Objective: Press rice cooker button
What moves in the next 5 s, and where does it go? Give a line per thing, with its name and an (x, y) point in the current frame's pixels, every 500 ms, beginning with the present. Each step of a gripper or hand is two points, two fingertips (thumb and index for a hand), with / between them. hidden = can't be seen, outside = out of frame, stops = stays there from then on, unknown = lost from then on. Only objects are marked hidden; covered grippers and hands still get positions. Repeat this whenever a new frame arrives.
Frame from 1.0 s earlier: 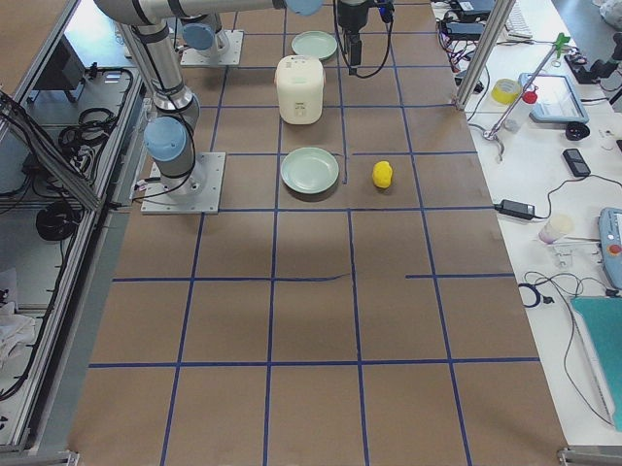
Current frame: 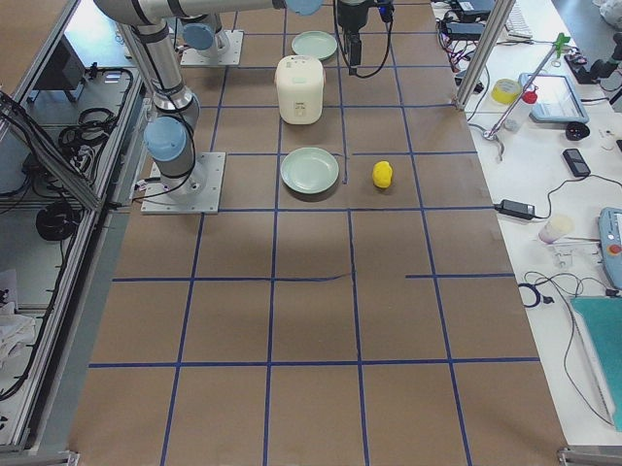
black robot gripper: (353, 75)/(353, 73) (353, 75)/(353, 73) (340, 68)/(340, 66) (328, 69)/(328, 67) (316, 73)/(316, 71) (309, 76)/(309, 74) (306, 79)/(306, 77) stops

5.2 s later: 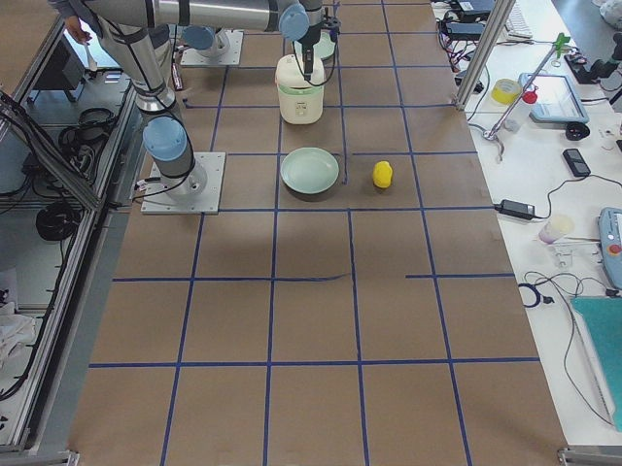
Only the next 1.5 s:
cream rice cooker lid: (299, 69) (299, 46) (298, 37) (298, 37)
black robot gripper: (307, 81)/(307, 79) (328, 73)/(328, 71) (340, 71)/(340, 70) (346, 74)/(346, 72)
human hand: (90, 38)/(86, 44) (63, 81)/(57, 87) outside outside

